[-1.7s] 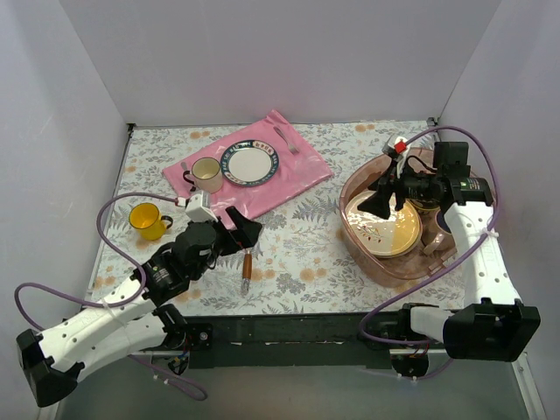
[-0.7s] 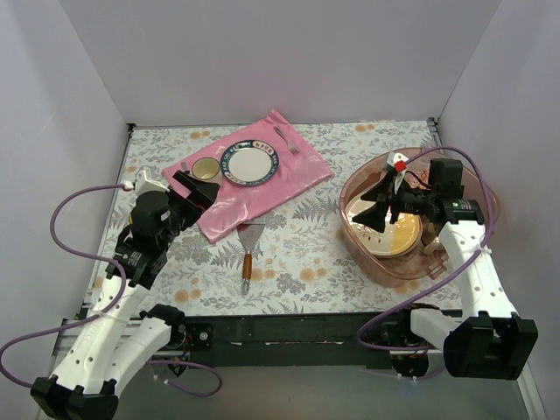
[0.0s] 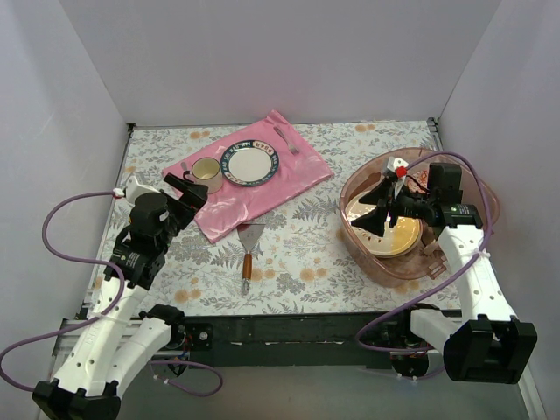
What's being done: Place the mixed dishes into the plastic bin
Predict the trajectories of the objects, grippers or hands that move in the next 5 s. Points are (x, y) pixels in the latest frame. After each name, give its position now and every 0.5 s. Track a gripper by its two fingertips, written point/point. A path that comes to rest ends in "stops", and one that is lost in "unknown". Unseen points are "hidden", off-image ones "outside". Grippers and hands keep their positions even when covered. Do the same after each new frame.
yellow mug with black handle: (148, 221) (148, 221) (148, 221) (148, 221) (149, 220) (155, 214) (167, 206) (204, 210) (252, 219) (294, 227) (309, 226)
robot's left gripper: (185, 209)/(204, 186) (177, 210)/(193, 185) (156, 212)/(166, 183) (146, 239)/(149, 209) (144, 236)/(146, 222) (143, 234)/(143, 232) (148, 219)/(149, 217) (190, 205)/(191, 204) (244, 219)/(245, 219) (277, 229)/(278, 228) (291, 230)/(293, 229)
robot's right gripper: (351, 221)/(358, 200) (350, 222)/(357, 201) (347, 226)/(353, 204) (347, 226)/(353, 204) (347, 226)/(353, 204) (347, 226)/(354, 204) (352, 225)/(360, 202) (354, 217)/(363, 195) (356, 210)/(366, 188) (351, 210)/(361, 188) (340, 210)/(349, 187)

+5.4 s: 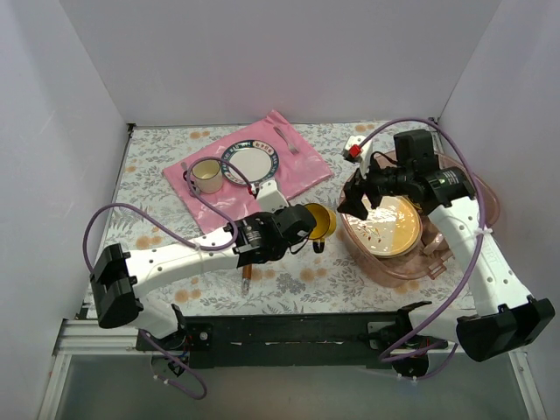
yellow mug with black handle: (318, 223) (322, 219) (325, 216) (333, 211) (363, 192) (392, 193) (392, 212) (388, 219) stops
robot's left gripper: (298, 226)/(300, 225) (303, 221)/(305, 220) (304, 214)/(306, 213) (292, 215)/(316, 202) (271, 210)/(300, 206) (248, 228)/(276, 225) (242, 232)/(270, 227) (238, 228)/(265, 222) (237, 228)/(264, 222) (236, 229)/(263, 223) (231, 221)/(259, 216)
robot's right gripper: (336, 209)/(347, 186) (323, 207)/(335, 188) (326, 197)/(326, 197) (331, 200)/(331, 199) (377, 175)/(377, 175) (406, 183)/(406, 183) (401, 204)/(401, 204) (398, 207)/(398, 207) (396, 208)/(397, 207) (393, 208)/(400, 204) (393, 189)/(422, 173)

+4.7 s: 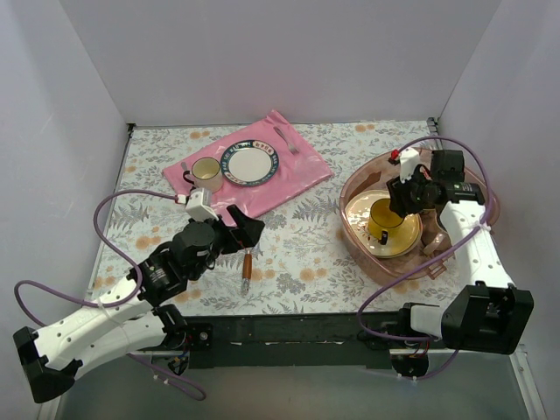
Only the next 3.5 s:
robot's left gripper: (235, 228)/(262, 221) (223, 214)/(252, 208) (199, 192)/(233, 184) (197, 186)/(231, 178) (190, 191)/(222, 183) stops
robot's right gripper: (391, 207)/(403, 199) (400, 180)/(432, 166) (412, 163)/(450, 158) (421, 159)/(461, 157) (425, 157)/(465, 157) stops

